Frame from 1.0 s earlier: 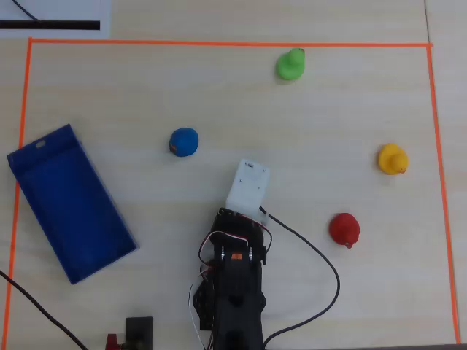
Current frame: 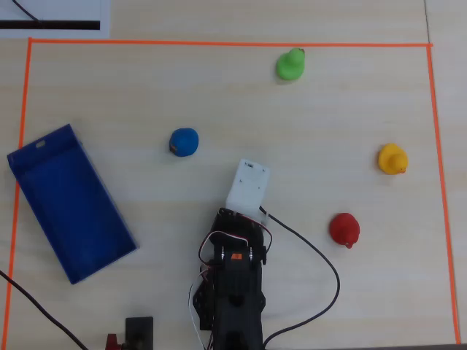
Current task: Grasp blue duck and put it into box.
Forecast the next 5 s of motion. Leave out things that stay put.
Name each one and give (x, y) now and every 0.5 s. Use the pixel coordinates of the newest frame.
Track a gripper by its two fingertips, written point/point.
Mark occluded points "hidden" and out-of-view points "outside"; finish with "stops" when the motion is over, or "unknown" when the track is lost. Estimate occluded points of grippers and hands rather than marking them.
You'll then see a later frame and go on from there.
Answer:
gripper: (235, 216)/(235, 216) (235, 216)/(235, 216) (235, 216)/(235, 216) (235, 216)/(235, 216) (236, 216)/(236, 216) (224, 176)/(192, 161) (209, 146)/(178, 129) (197, 152)/(167, 136) (193, 150)/(185, 145) (144, 171)/(135, 168) (84, 216)/(75, 216)

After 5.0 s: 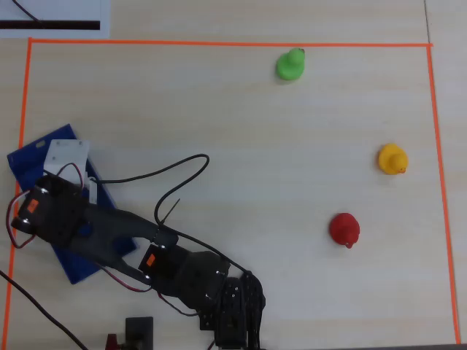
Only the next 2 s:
gripper: (84, 216)/(75, 216) (119, 189)/(69, 183) (212, 158)/(212, 158) (229, 200)/(229, 200) (231, 215)/(231, 215)

